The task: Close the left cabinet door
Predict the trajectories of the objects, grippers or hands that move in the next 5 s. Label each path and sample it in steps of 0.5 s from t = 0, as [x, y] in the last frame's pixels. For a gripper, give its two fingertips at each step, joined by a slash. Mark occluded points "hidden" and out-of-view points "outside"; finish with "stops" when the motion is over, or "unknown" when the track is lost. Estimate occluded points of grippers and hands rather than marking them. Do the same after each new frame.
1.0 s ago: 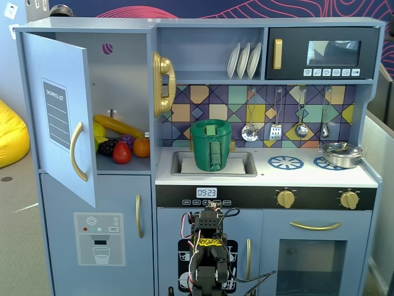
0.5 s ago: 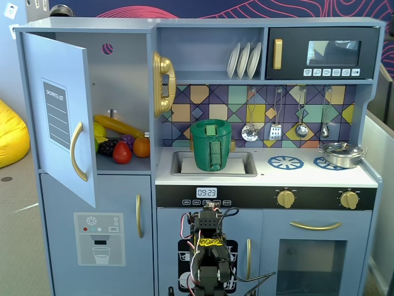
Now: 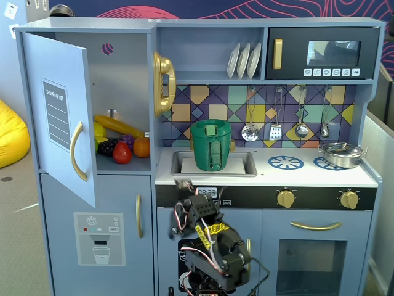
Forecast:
blue cabinet door with shopping list: [60, 113] [60, 113] [60, 113] [60, 113] [62, 113] [66, 112] [80, 107] [89, 102] stops
gripper: [187, 246]/[187, 246] [141, 191]/[141, 192] [110, 166]/[110, 166] [77, 163]/[77, 163] [52, 159]/[52, 159] [61, 150]/[61, 150] [92, 131]/[92, 131] [128, 120]/[128, 120] [128, 123]/[128, 123] [155, 144]/[155, 144] [212, 220]/[212, 220]

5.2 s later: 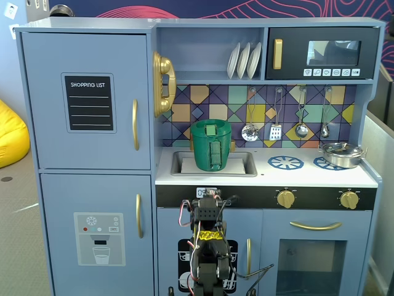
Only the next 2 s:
gripper: [216, 251]/[216, 251] [218, 269]/[218, 269] [219, 270]/[217, 270] [219, 274]/[219, 274] [219, 274]/[219, 274]

